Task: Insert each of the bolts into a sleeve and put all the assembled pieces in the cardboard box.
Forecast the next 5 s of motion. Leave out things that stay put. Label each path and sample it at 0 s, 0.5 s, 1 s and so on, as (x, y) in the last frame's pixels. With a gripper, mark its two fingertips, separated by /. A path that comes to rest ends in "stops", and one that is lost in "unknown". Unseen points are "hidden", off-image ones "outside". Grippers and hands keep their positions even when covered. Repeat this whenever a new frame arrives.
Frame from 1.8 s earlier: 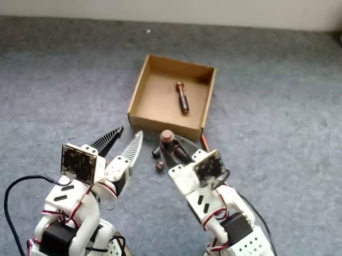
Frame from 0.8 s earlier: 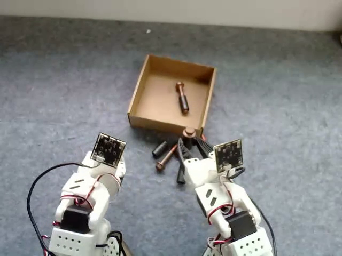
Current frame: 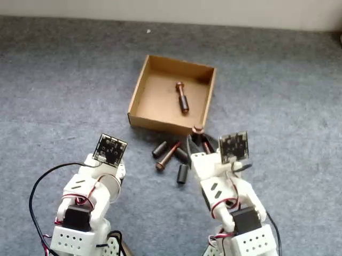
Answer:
copper bolt with black sleeve: (182, 98) (182, 98) (180, 98) (177, 99) stops
copper bolt with black sleeve: (197, 136) (191, 106) (190, 102) (190, 104) (190, 106) hidden (191, 106) stops
right gripper: (189, 136)/(203, 134) (183, 107)/(197, 105) (184, 104)/(198, 101) (186, 106)/(201, 104) (189, 109)/(204, 107) (182, 141)/(200, 138) (176, 169)/(194, 163) (175, 174)/(192, 169) (175, 177)/(190, 174) (177, 174)/(189, 172) (180, 161)/(192, 161)

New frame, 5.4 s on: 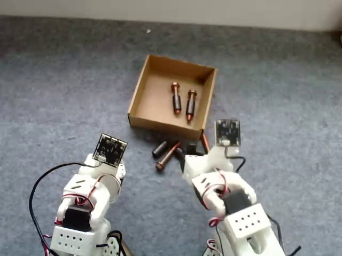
black sleeve: (191, 150) (205, 147) (220, 135) (228, 130) (230, 129) (233, 129) stops
copper bolt: hidden hidden hidden hidden hidden (96, 178) (96, 178) (98, 179) (109, 173) hidden hidden
left gripper: (110, 148)/(113, 149) (110, 148)/(113, 149) (109, 141)/(117, 146) (102, 139)/(114, 147) (92, 140)/(107, 151) (82, 141)/(100, 154) (87, 158)/(104, 171) (91, 173)/(102, 180) (104, 169)/(111, 176) (107, 164)/(111, 172) (111, 160)/(112, 169)
right gripper: (184, 152)/(197, 152) (197, 146)/(211, 148) (212, 133)/(226, 137) (220, 127)/(233, 133) (223, 126)/(236, 132) (225, 125)/(238, 132) stops

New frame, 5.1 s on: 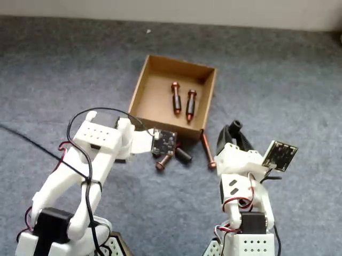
copper bolt: hidden (119, 169) (118, 170) (118, 170) (118, 170) (118, 168) (117, 164) (116, 161) (115, 160) (111, 156) (114, 144)
left gripper: (111, 159)/(112, 168) (114, 159)/(116, 173) (109, 156)/(119, 166) (102, 167)/(124, 169) (102, 180)/(132, 168) (100, 181)/(137, 165) (101, 176)/(134, 159) (99, 165)/(127, 148) (102, 157)/(112, 150) (101, 150)/(111, 144) (106, 134)/(116, 132)

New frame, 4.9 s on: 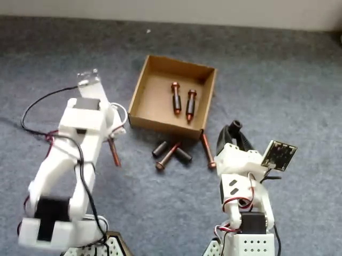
black sleeve: (234, 129) (234, 129) (226, 129) (211, 134) (189, 141) (182, 140) (178, 139) stops
copper bolt: (113, 148) (119, 129) (126, 126) (126, 120) (138, 116) (150, 114) (159, 114) (163, 116) (167, 118) (172, 127) (176, 133)
left gripper: (105, 139)/(115, 136) (111, 116)/(119, 114) (118, 115)/(129, 113) (116, 109)/(128, 108) (127, 105)/(139, 103) (139, 104)/(152, 102) (147, 104)/(161, 103) (151, 106)/(165, 105) (155, 108)/(169, 108) (160, 116)/(174, 117) (164, 123)/(178, 125)
right gripper: (226, 125)/(239, 132) (226, 125)/(239, 132) (217, 126)/(231, 131) (203, 133)/(217, 134) (181, 142)/(194, 139) (174, 141)/(188, 136) (170, 140)/(184, 134) (170, 139)/(184, 132) stops

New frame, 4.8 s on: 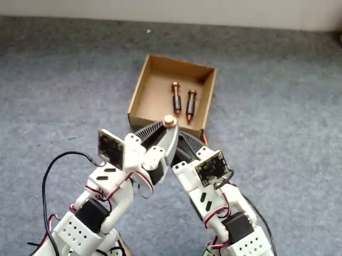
copper bolt with black sleeve: (176, 99) (176, 99) (176, 99) (176, 99) (176, 99) (176, 99) (176, 99) (174, 99) (161, 103) (148, 106) (148, 106)
black sleeve: (177, 138) (177, 138) (183, 135) (193, 133) (205, 134) hidden hidden hidden (183, 99) hidden hidden
copper bolt: (175, 132) (177, 135) (182, 132) (195, 132) (205, 130) (197, 116) (189, 102) (184, 101) (183, 104) hidden hidden
left gripper: (163, 122)/(177, 123) (166, 124)/(179, 127) (166, 124)/(177, 128) (151, 121)/(162, 122) (131, 114)/(143, 114) (127, 111)/(134, 111) (122, 109)/(126, 109) (121, 109)/(123, 109) (121, 109)/(123, 109) (117, 109)/(120, 109) (108, 107)/(111, 107)
right gripper: (169, 138)/(182, 132) (170, 138)/(182, 131) (175, 134)/(188, 128) (185, 131)/(199, 127) (196, 128)/(211, 126) (189, 115)/(203, 112) (182, 101)/(195, 98) (177, 101)/(191, 98) (176, 106)/(192, 102) (175, 118)/(191, 112) (173, 138)/(188, 128)

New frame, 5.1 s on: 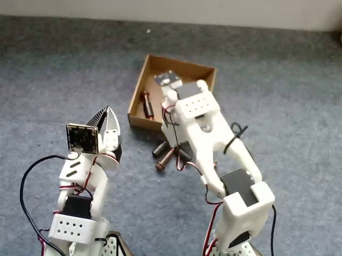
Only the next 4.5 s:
left gripper: (106, 107)/(109, 107) (106, 107)/(109, 107) (106, 107)/(109, 107) (106, 107)/(109, 107) (106, 104)/(109, 104) (131, 116)/(134, 117) (163, 132)/(167, 134) (171, 143)/(176, 148) (167, 145)/(177, 153) (166, 146)/(177, 154)
right gripper: (172, 142)/(187, 131) (177, 159)/(189, 149) (178, 161)/(186, 150) (187, 154)/(196, 146) (215, 153)/(226, 152) (243, 155)/(254, 159) (251, 155)/(261, 161) stops

